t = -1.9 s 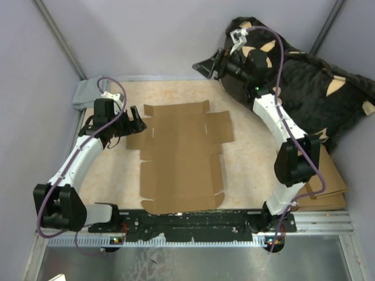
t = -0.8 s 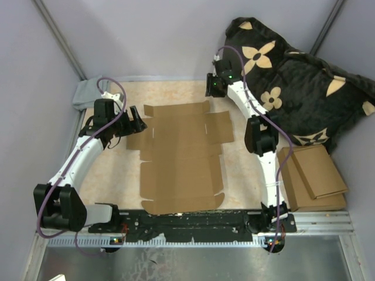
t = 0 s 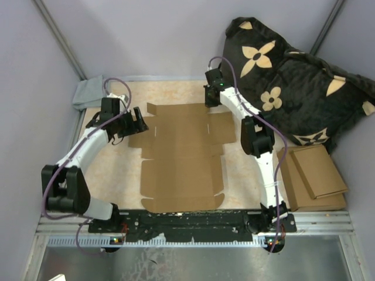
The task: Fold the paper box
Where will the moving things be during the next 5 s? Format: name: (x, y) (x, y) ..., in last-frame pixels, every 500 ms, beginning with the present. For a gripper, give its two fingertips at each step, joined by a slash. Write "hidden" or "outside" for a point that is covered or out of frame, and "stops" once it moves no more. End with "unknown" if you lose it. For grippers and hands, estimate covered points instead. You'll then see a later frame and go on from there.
robot's left gripper: (133, 132)/(148, 128) (136, 112)/(148, 109) (144, 116)/(151, 114) (154, 113)/(159, 111) (162, 113)/(167, 111) (163, 115)/(168, 113) (163, 115)/(167, 113) (163, 116)/(167, 113) (163, 116)/(167, 114) (163, 116)/(167, 114) (160, 116)/(168, 111)
robot's right gripper: (208, 107)/(208, 107) (210, 112)/(210, 112) (209, 112)/(209, 112) (208, 113)/(208, 113) (198, 108)/(203, 108) (194, 115)/(201, 115) (207, 107)/(207, 107) (220, 110)/(220, 110) (207, 110)/(207, 110) (200, 114)/(200, 114) (198, 111)/(204, 111)

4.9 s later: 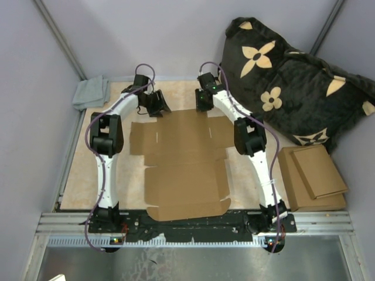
robot's left gripper: (161, 116)/(169, 111) (143, 137)/(153, 131) (142, 154)/(152, 147) (143, 158)/(153, 152) (146, 158)/(154, 152) (154, 151)/(162, 146) (164, 155)/(172, 151) (166, 154)/(173, 149) (157, 118)/(168, 114) (150, 108)/(159, 105) (154, 110)/(156, 110)
robot's right gripper: (198, 111)/(202, 111) (215, 119)/(230, 120) (217, 148)/(229, 150) (214, 152)/(226, 155) (211, 151)/(222, 152) (206, 148)/(217, 149) (198, 153)/(209, 153) (193, 153)/(204, 153) (204, 125)/(215, 125) (216, 129)/(229, 130) (217, 134)/(230, 135)

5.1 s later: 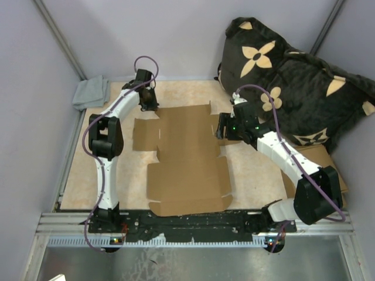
brown cardboard box blank: (188, 159) (189, 163) (192, 156) (190, 154) (189, 152) (189, 151) (187, 150) (187, 152) (187, 154) (187, 155) (186, 162)
robot's left gripper: (155, 110)/(156, 110) (156, 112)/(156, 112) (157, 104)/(157, 104) (157, 105)/(157, 105) (157, 105)/(157, 105) (155, 104)/(155, 104) (145, 95)/(154, 97) (146, 106)/(153, 107) (148, 120)/(154, 121) (151, 125)/(153, 125) (151, 128)/(151, 128)
robot's right gripper: (217, 134)/(230, 135) (213, 118)/(227, 118) (216, 111)/(228, 111) (223, 110)/(235, 109) (223, 101)/(232, 100) (225, 105)/(225, 105) (219, 101)/(219, 101) (218, 107)/(218, 107) (217, 109)/(217, 109) (216, 109)/(216, 109) (211, 118)/(229, 117)

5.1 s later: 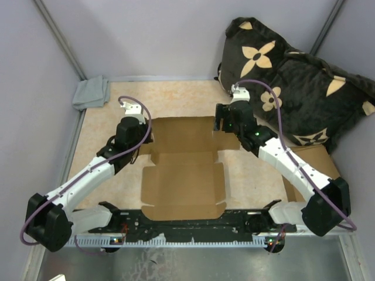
brown cardboard box blank: (185, 166) (180, 170) (175, 169) (171, 164) (169, 159) (167, 160) (168, 164) (166, 167) stops
robot's left gripper: (151, 129)/(151, 129) (148, 130)/(148, 130) (145, 125)/(145, 125) (144, 123)/(144, 123) (145, 115)/(145, 115) (146, 116)/(146, 116) (145, 124)/(145, 124) (144, 131)/(144, 131) stops
robot's right gripper: (216, 120)/(233, 119) (229, 134)/(244, 134) (239, 132)/(249, 134) (241, 127)/(254, 130) (229, 133)/(241, 135) (213, 138)/(223, 136) (208, 139)/(218, 135) (203, 142)/(211, 135) (201, 152)/(211, 145) (199, 147)/(209, 140) (199, 145)/(206, 141)

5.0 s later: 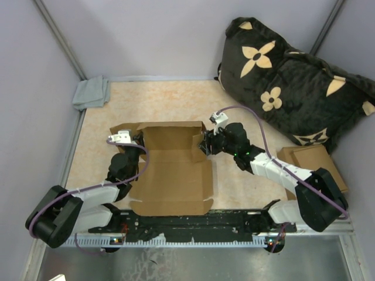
robot's left gripper: (142, 132)/(142, 132) (141, 132)/(141, 132) (141, 132)/(141, 132) (141, 132)/(141, 132) (141, 132)/(141, 132) (141, 131)/(141, 131) (140, 132)/(141, 131) (143, 129)/(150, 129) (143, 131)/(155, 130) (141, 128)/(153, 127) (140, 127)/(152, 126)
robot's right gripper: (199, 145)/(206, 141) (195, 145)/(208, 138) (195, 139)/(208, 131) (198, 125)/(207, 120) (198, 124)/(203, 121) (199, 127)/(203, 125) (202, 128)/(202, 128) (203, 125)/(203, 125) (203, 125)/(203, 125) (203, 123)/(203, 123) (202, 122)/(203, 122)

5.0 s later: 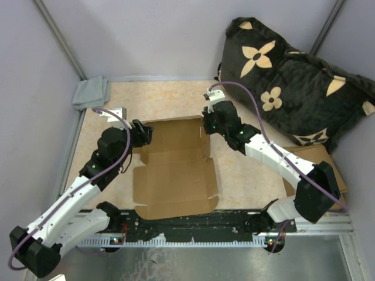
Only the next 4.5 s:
robot's left gripper: (140, 128)/(152, 127) (146, 116)/(156, 114) (152, 113)/(162, 112) (156, 115)/(165, 114) (159, 114)/(166, 113) stops
robot's right gripper: (203, 122)/(203, 122) (202, 122)/(203, 122) (200, 123)/(200, 123) (196, 127)/(200, 125) (204, 125)/(216, 120) (219, 132)/(229, 129) (207, 139)/(217, 134) (202, 140)/(210, 135) (197, 136)/(202, 132) (195, 134)/(200, 131)

